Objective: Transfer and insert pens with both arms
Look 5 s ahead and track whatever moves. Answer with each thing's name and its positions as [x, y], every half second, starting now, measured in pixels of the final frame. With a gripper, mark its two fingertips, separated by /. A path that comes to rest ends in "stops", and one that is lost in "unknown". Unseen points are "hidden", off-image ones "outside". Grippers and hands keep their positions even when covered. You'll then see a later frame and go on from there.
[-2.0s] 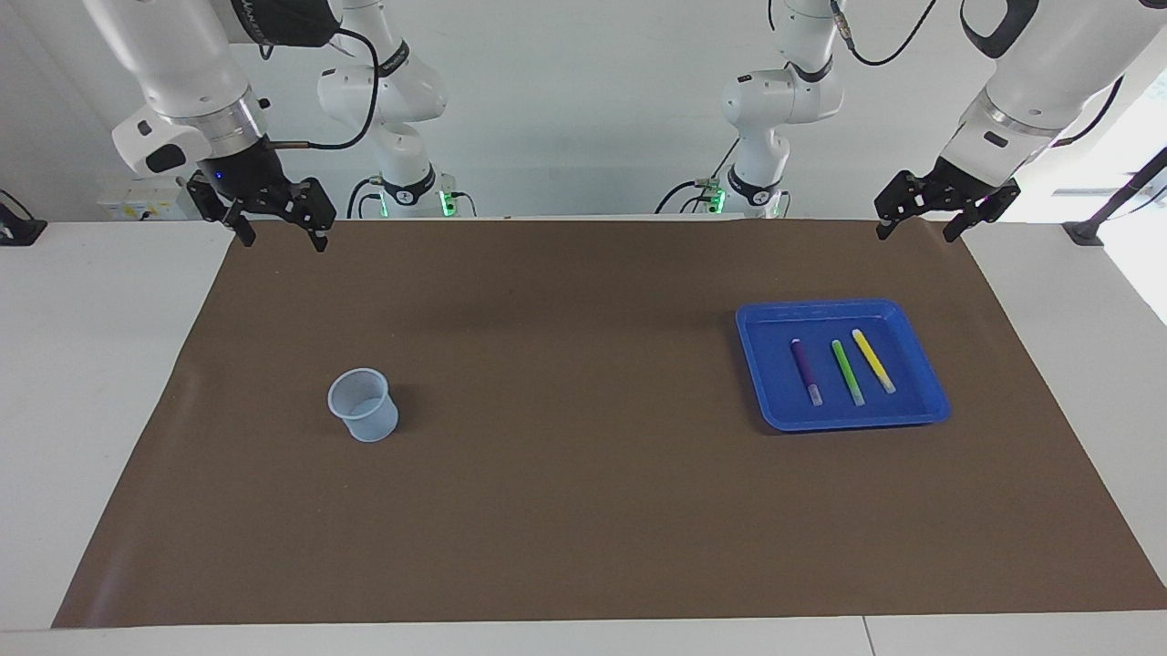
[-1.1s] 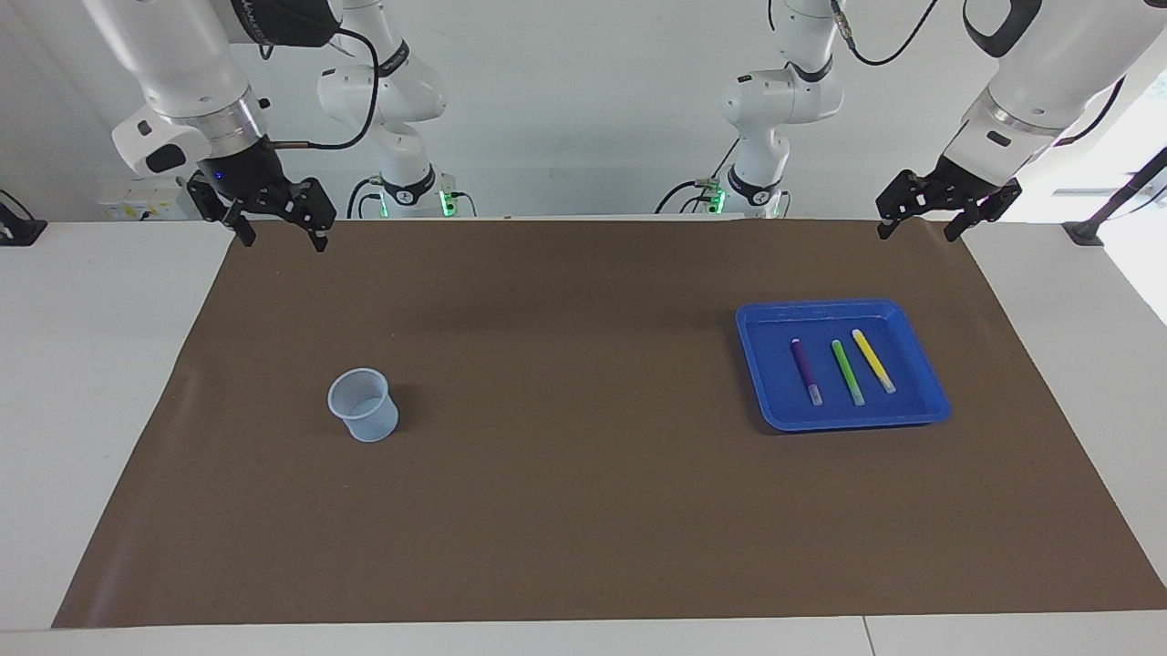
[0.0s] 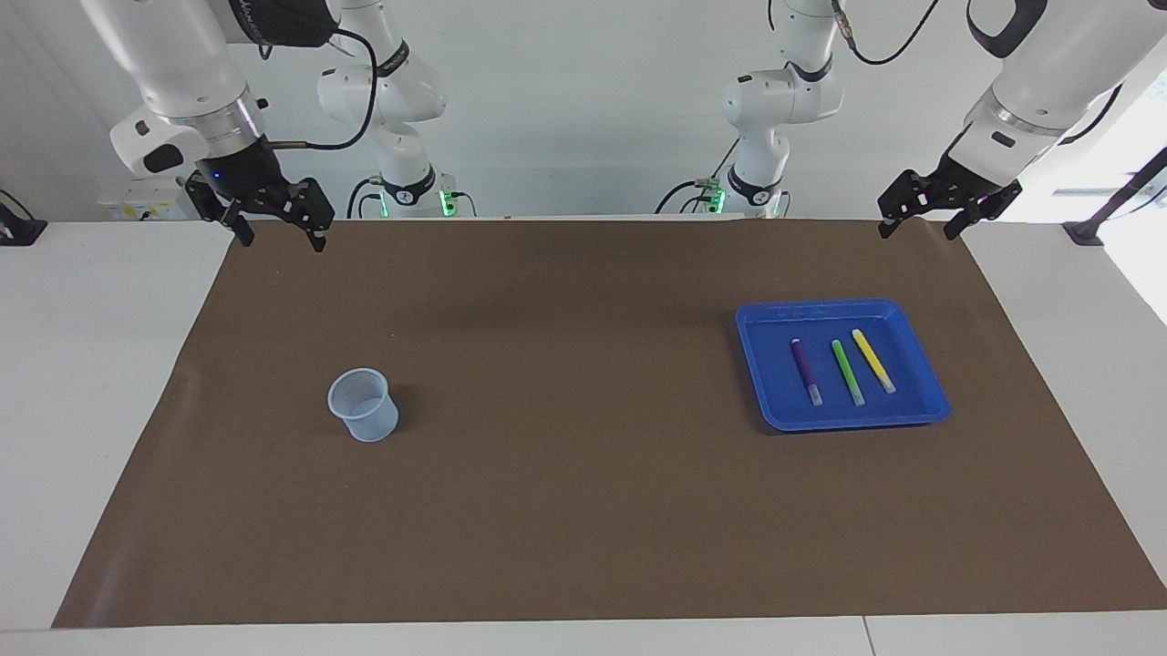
robot's left gripper: [887, 233]/[948, 233] [895, 237]/[954, 237] [914, 294]/[969, 294] [897, 352]/[944, 350] [878, 363]/[916, 362] [867, 368]/[900, 368] [869, 368]/[900, 368] [870, 369]/[895, 369] [873, 370]/[893, 370] stops

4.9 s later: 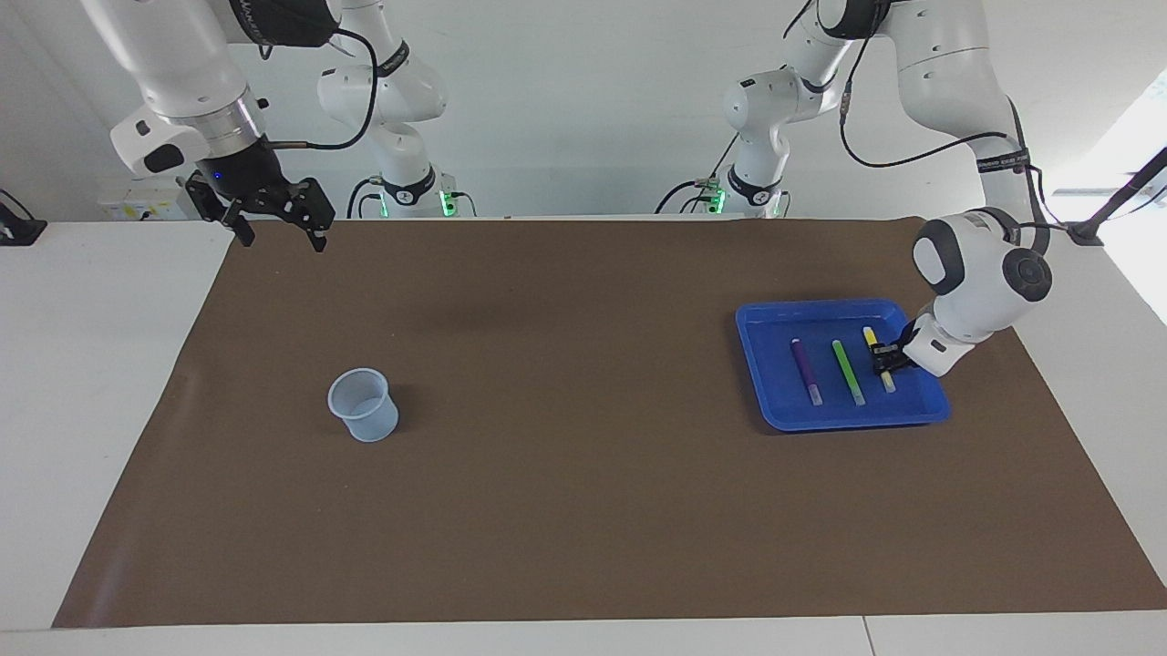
yellow pen: [879, 359] [884, 352] [836, 304] [762, 278] [681, 263] [599, 249] [591, 246] [589, 246] [586, 246] [585, 248] [576, 256]
robot's left gripper: [879, 373]/[888, 373] [903, 347]/[912, 347] [822, 313]/[829, 309] [726, 283]/[729, 276] [624, 267]/[625, 259] [602, 264]/[602, 255] [596, 261]/[595, 252] [596, 262]/[595, 253] [593, 261]/[593, 252] [593, 262]/[593, 253] [590, 268]/[587, 239]
robot's right gripper: [251, 241]/[319, 246] [251, 242]/[318, 247] [288, 247]/[349, 247] [401, 231]/[446, 228] [515, 222]/[562, 216] [548, 230]/[598, 224] [548, 236]/[598, 232] [546, 235]/[596, 232] [553, 238]/[593, 235] [573, 239]/[583, 238] [565, 246]/[575, 246]

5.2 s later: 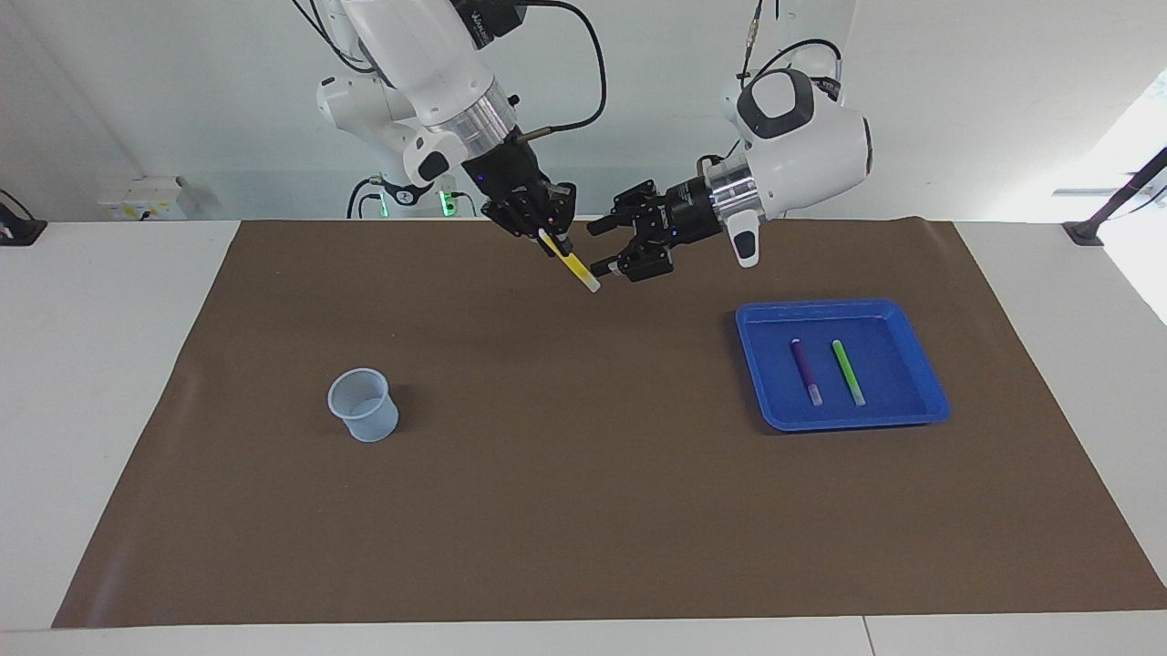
yellow pen: [569, 261] [441, 312] [340, 336] [333, 374] [344, 389] [350, 391] stops
robot's left gripper: [597, 273]/[592, 232] [644, 296]/[645, 255] [736, 296]/[757, 265] [827, 302]/[868, 288] [879, 355]/[933, 354] [858, 386]/[909, 390] [842, 389]/[887, 394] [836, 383]/[876, 388] [843, 384]/[864, 387] [851, 385]/[860, 386] [866, 378]/[875, 378]
robot's right gripper: [550, 255]/[561, 255] [427, 306]/[439, 306] [328, 329]/[341, 328] [321, 372]/[333, 372] [332, 381]/[343, 380] [337, 378]/[348, 377] [315, 376]/[366, 372] [290, 372]/[352, 368] [263, 312]/[330, 312] [258, 263]/[327, 263] [258, 254]/[327, 255]

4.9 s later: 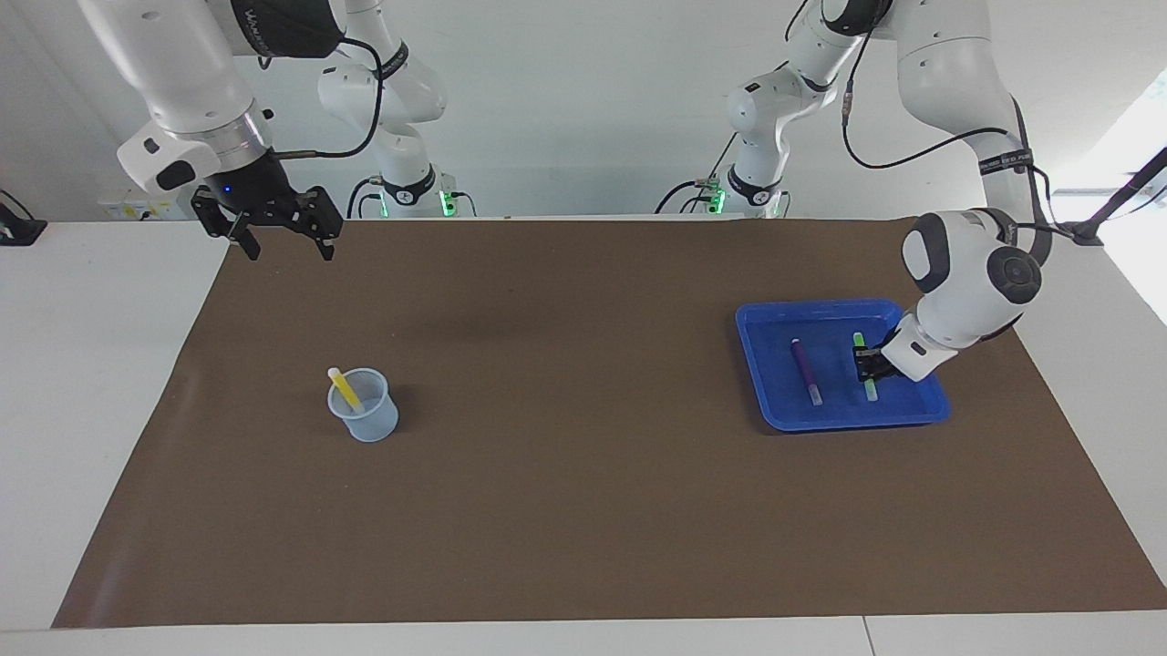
green pen: [864, 366] [855, 346] [807, 316] [698, 264] [595, 247] [573, 244] [566, 243] [563, 242] [560, 245] [517, 262] [414, 298]
robot's left gripper: [863, 380]/[872, 380] [849, 352]/[857, 351] [764, 306]/[769, 301] [676, 272]/[677, 264] [598, 260]/[598, 251] [570, 259]/[568, 249] [570, 259]/[568, 250] [569, 259]/[567, 249] [569, 259]/[567, 250] [572, 272]/[562, 234] [630, 298]/[625, 254]
robot's right gripper: [257, 254]/[326, 255] [259, 254]/[328, 254] [266, 254]/[335, 254] [297, 251]/[362, 248] [418, 230]/[474, 214] [494, 232]/[552, 216] [510, 243]/[567, 227] [529, 244]/[562, 234] [545, 243]/[555, 239] [519, 259]/[529, 257] [404, 297]/[416, 295]

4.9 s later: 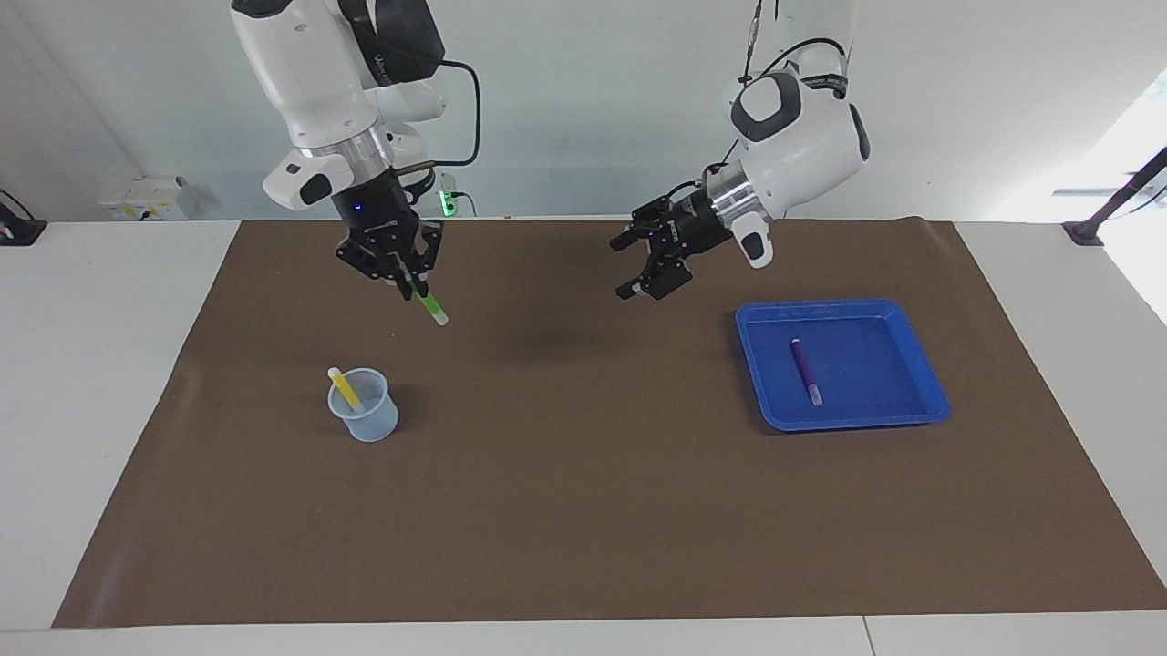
green pen: [421, 295] [350, 325] [350, 350] [361, 380] [368, 383] stops
purple pen: [806, 372] [806, 372] [806, 372] [806, 372] [806, 372] [806, 372] [807, 372] [808, 370] [804, 360] [775, 313] [703, 277]
robot's left gripper: [619, 295]/[611, 251] [697, 306]/[708, 271] [791, 328]/[825, 309] [825, 367]/[876, 363] [811, 391]/[859, 391] [798, 394]/[839, 394] [804, 391]/[827, 391] [811, 390]/[820, 390] [812, 375]/[821, 375] [781, 336]/[787, 332] [704, 285]/[706, 277]
robot's right gripper: [417, 294]/[429, 293] [335, 324]/[348, 321] [341, 360]/[353, 357] [350, 378]/[362, 376] [355, 379]/[367, 377] [330, 379]/[382, 369] [301, 357]/[365, 347] [265, 294]/[332, 291] [258, 258]/[325, 259] [263, 250]/[328, 254] [322, 249]/[378, 248]

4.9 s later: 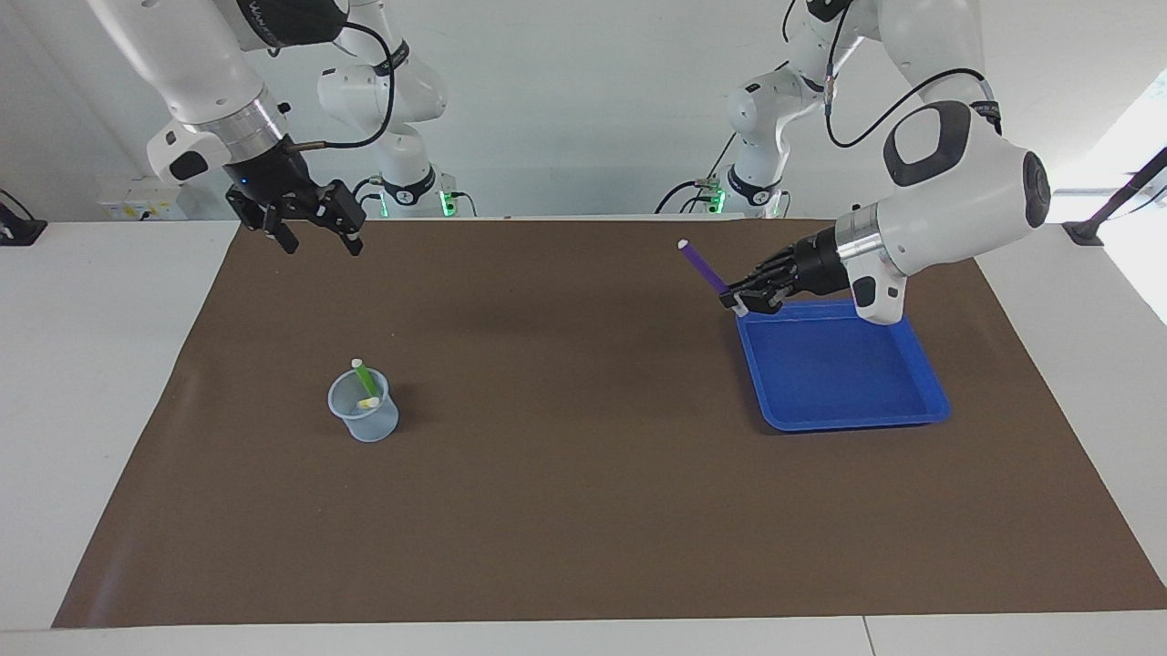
purple pen: [713, 279] [623, 263] [579, 256] [565, 252] [551, 246] [552, 244] [554, 243] [542, 248] [485, 269] [379, 306] [319, 354]
robot's left gripper: [710, 289]/[713, 282] [631, 276]/[631, 266] [586, 274]/[585, 265] [573, 270]/[571, 260] [561, 261]/[560, 252] [562, 261]/[560, 252] [565, 263]/[564, 253] [564, 263]/[562, 249] [588, 278]/[579, 230] [665, 302]/[672, 267] [771, 293]/[805, 268]
robot's right gripper: [313, 249]/[370, 249] [419, 239]/[472, 237] [492, 232]/[545, 230] [512, 227]/[567, 223] [518, 234]/[573, 227] [518, 240]/[570, 236] [538, 246]/[549, 245] [536, 247]/[546, 246] [464, 275]/[475, 274] [328, 327]/[340, 324] [303, 374]/[315, 371]

